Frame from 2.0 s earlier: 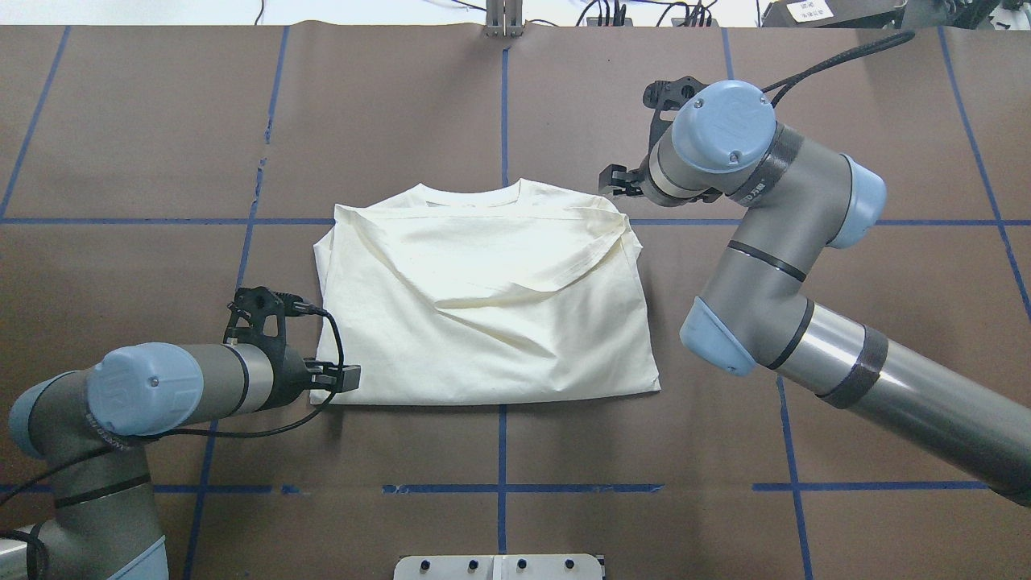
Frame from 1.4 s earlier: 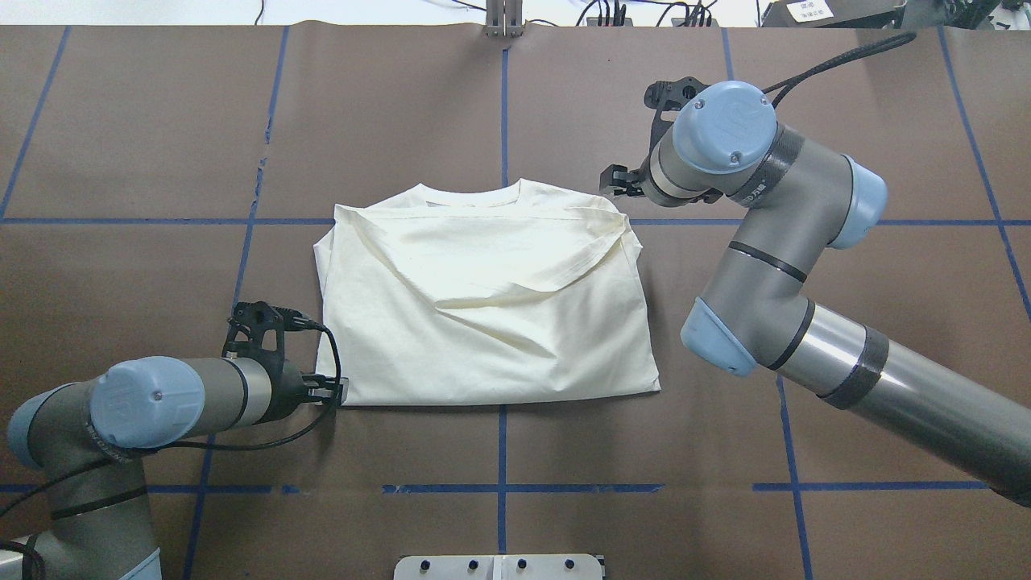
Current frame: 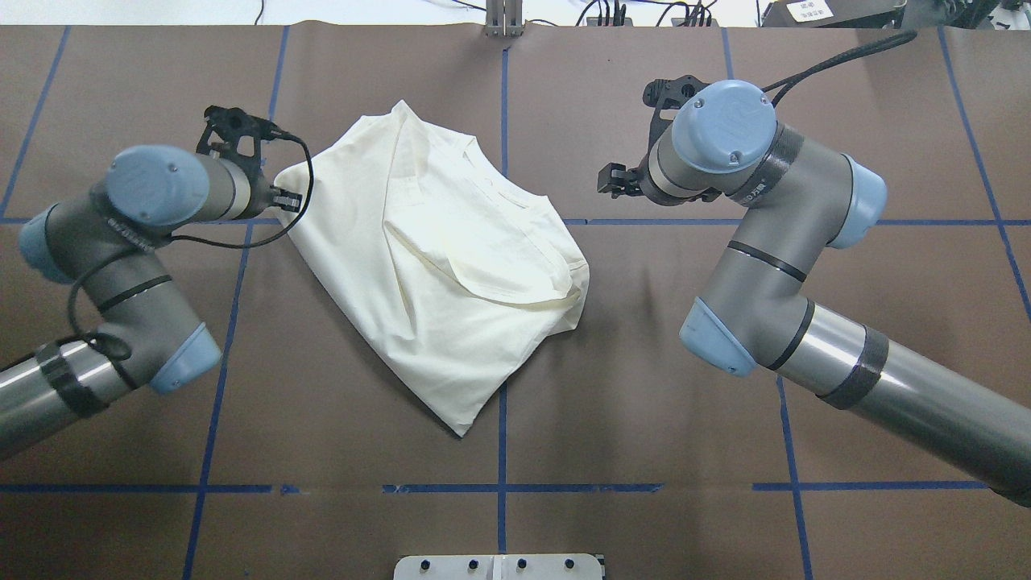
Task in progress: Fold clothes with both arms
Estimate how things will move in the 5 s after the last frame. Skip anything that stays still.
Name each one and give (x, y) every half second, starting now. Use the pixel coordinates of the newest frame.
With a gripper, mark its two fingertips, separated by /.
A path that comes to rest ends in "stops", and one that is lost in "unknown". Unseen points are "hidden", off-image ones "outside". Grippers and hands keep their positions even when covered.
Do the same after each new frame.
cream T-shirt: (438, 258) (424, 224) (419, 211) (419, 211) (419, 211) (419, 211) (419, 211) (422, 213) (483, 260) (499, 272) (499, 272)
robot's left gripper: (281, 191)/(283, 191) (328, 101)/(329, 101) (313, 68)/(343, 76) (266, 73)/(319, 86) (265, 75)/(318, 88) (264, 78)/(317, 91) (265, 79)/(318, 92) (270, 81)/(322, 94) (275, 82)/(327, 96) (280, 97)/(332, 111) (258, 123)/(312, 138)
robot's right gripper: (616, 193)/(676, 198) (608, 189)/(669, 195) (575, 206)/(635, 218) (517, 242)/(564, 259) (514, 261)/(547, 273) (521, 274)/(545, 282) (531, 278)/(532, 278) (555, 282)/(555, 282) (605, 344)/(606, 344) (599, 357)/(621, 360) (542, 338)/(600, 322)

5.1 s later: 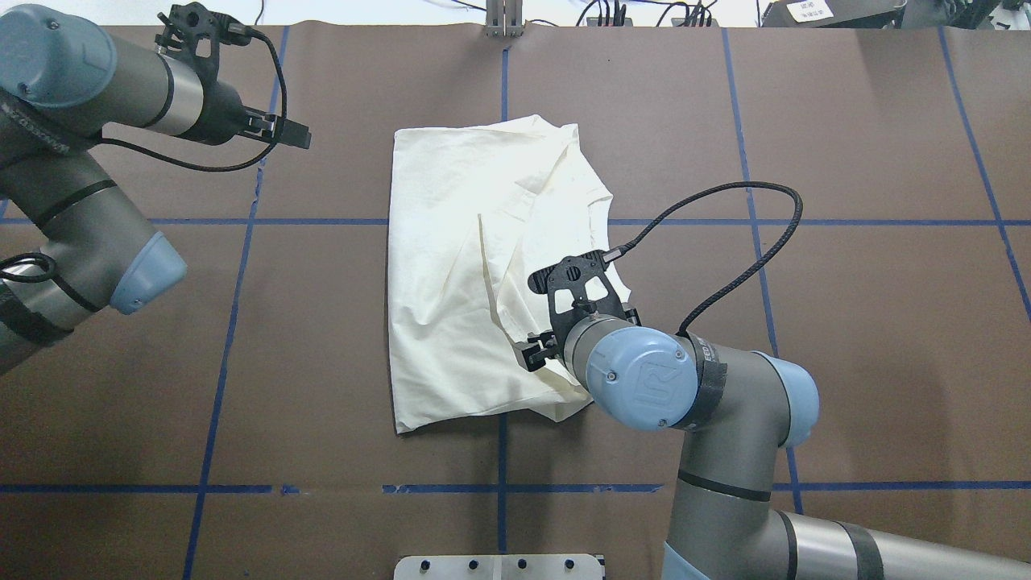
robot's left gripper: (253, 127)/(308, 141) (243, 133)/(299, 147) (241, 134)/(297, 148) (241, 135)/(296, 149) (241, 136)/(296, 149) (242, 136)/(297, 150) (242, 136)/(297, 150) (241, 138)/(297, 151) stops
robot's right gripper: (535, 340)/(594, 318) (528, 362)/(577, 331) (532, 360)/(557, 343) (533, 356)/(554, 343) (545, 351)/(547, 350) (549, 346)/(549, 346) (603, 353)/(603, 353) (626, 357)/(627, 356) (574, 338)/(611, 324) (541, 285)/(596, 271) (555, 277)/(582, 271)

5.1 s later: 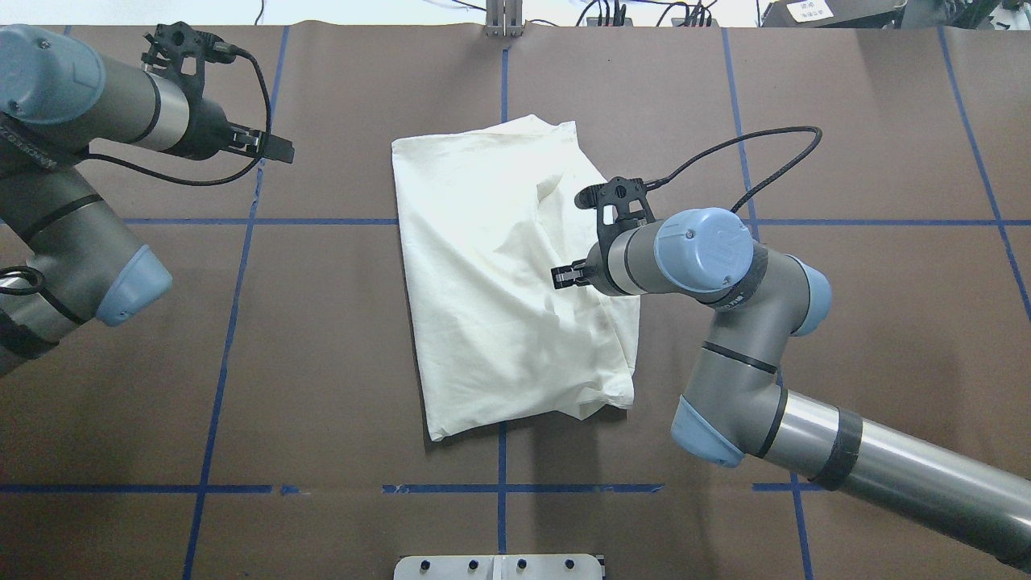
robot's right gripper: (558, 278)/(584, 272) (563, 279)/(587, 274) (568, 281)/(591, 276) (569, 279)/(574, 278) (573, 271)/(574, 271) (589, 257)/(590, 257) (586, 288)/(600, 287) (549, 247)/(601, 245) (533, 233)/(583, 233) (548, 240)/(590, 241) (553, 244)/(589, 246)

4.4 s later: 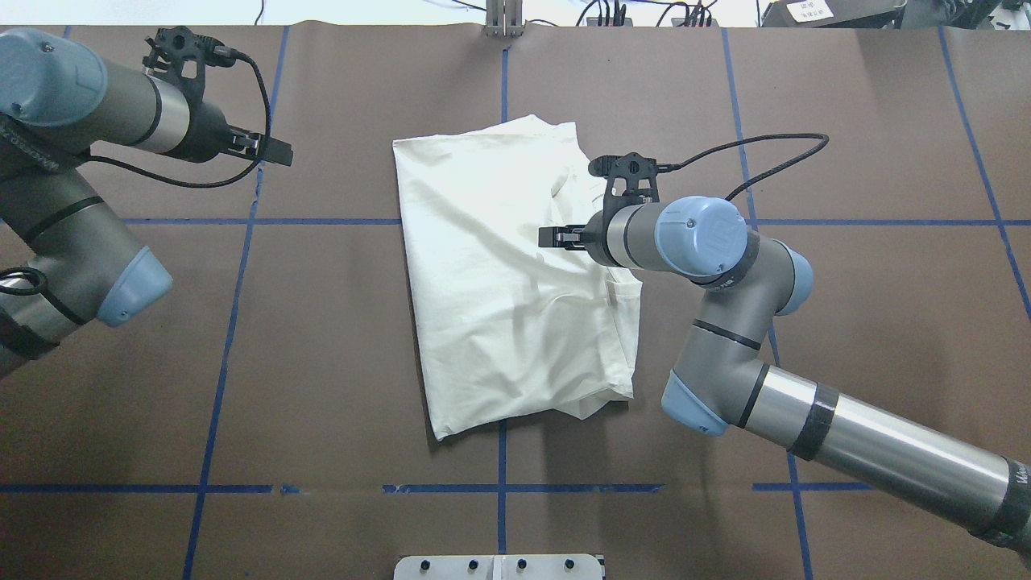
robot's left gripper: (235, 145)/(290, 159) (235, 145)/(290, 159) (235, 145)/(290, 159) (235, 145)/(289, 159) (235, 145)/(290, 159) (244, 145)/(300, 156) (308, 225)/(364, 222) (381, 358)/(432, 344) (423, 406)/(465, 394) (430, 417)/(469, 406) (436, 419)/(474, 408)
robot's right gripper: (546, 239)/(590, 240) (553, 244)/(589, 246) (559, 241)/(571, 242) (578, 230)/(579, 230) (594, 221)/(598, 221) (569, 225)/(612, 229) (616, 246)/(668, 260) (649, 256)/(700, 275) stops

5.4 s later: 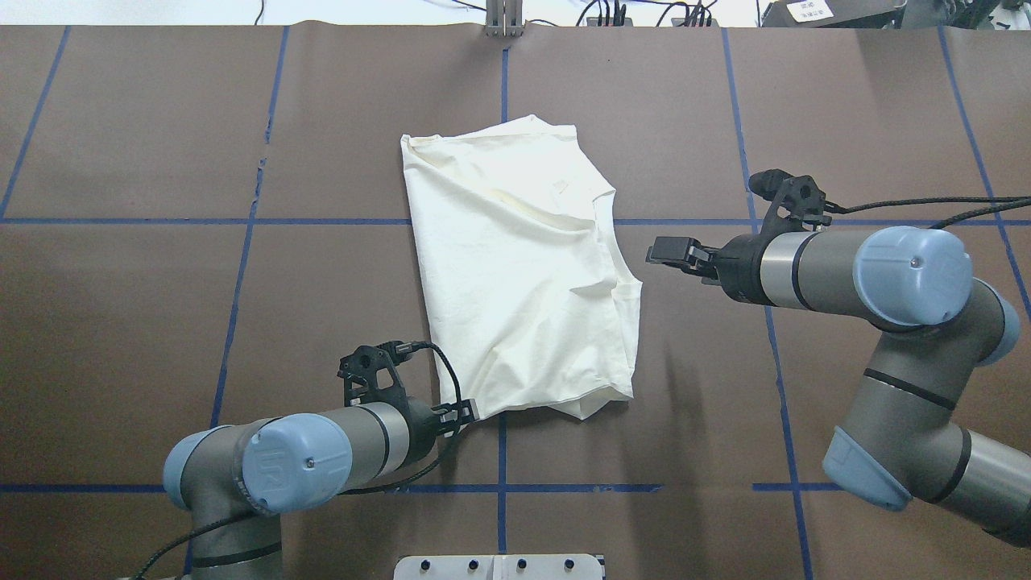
cream T-shirt: (520, 272) (520, 272) (520, 272) (520, 272) (520, 272) (520, 272) (520, 272) (520, 274) (519, 286) (519, 297) (515, 378)
robot's left gripper: (441, 419)/(472, 411) (463, 415)/(465, 415) (466, 414)/(468, 414) (467, 414)/(468, 414) (466, 415)/(468, 414) (466, 415)/(467, 414) (466, 414)/(467, 414) (466, 415)/(467, 414) (467, 414)/(468, 414) (467, 418)/(469, 418) (417, 450)/(419, 449)
robot's right gripper: (650, 256)/(701, 276) (637, 258)/(685, 282) (591, 291)/(639, 315) (596, 334)/(643, 354) (610, 348)/(655, 366) (609, 358)/(651, 374) (609, 363)/(648, 378) (614, 369)/(634, 376) (619, 371)/(621, 371) (624, 374)/(626, 375) (657, 449)/(659, 450)

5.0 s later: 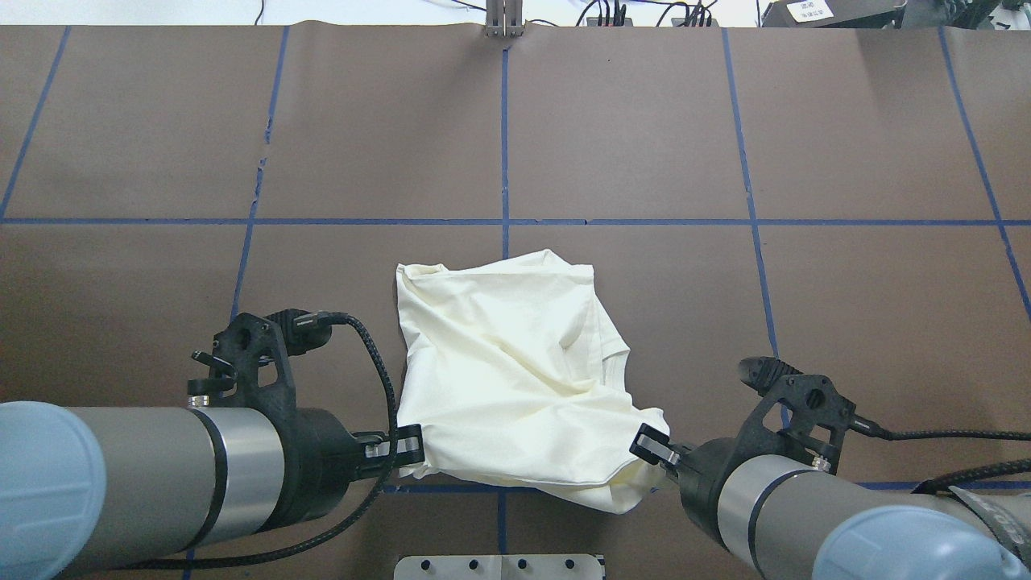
cream T-shirt: (515, 379) (508, 376) (507, 366) (507, 356) (513, 343) (515, 333) stops
robot's left gripper: (420, 449)/(421, 448) (414, 439)/(416, 439) (418, 371)/(420, 371) (421, 316)/(422, 316) (421, 308)/(422, 308) (421, 309)/(422, 308) (402, 297)/(447, 294) (386, 276)/(448, 275) stops
robot's right gripper: (656, 446)/(658, 447) (605, 429)/(607, 430) (583, 343)/(584, 344) (586, 302)/(587, 303) (577, 290)/(578, 291) (583, 279)/(584, 280) (563, 255)/(599, 267) (533, 270)/(595, 283) (531, 311)/(591, 312) (547, 293)/(605, 291) (555, 225)/(612, 225)

